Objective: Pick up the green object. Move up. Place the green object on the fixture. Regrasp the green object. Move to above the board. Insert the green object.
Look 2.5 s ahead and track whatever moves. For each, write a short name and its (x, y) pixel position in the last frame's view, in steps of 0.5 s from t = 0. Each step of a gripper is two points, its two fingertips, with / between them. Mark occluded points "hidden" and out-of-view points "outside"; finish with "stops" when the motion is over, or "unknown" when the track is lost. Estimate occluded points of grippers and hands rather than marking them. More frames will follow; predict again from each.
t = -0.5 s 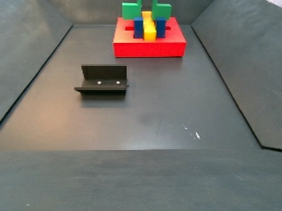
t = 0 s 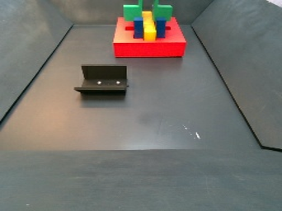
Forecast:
green arch-shaped block: (148, 7) (150, 9) (149, 11) (149, 14) (149, 18) (148, 23)
gripper: outside outside (142, 3)/(153, 3) (142, 3)/(153, 3) (142, 8)/(153, 8) (141, 18)/(152, 18)

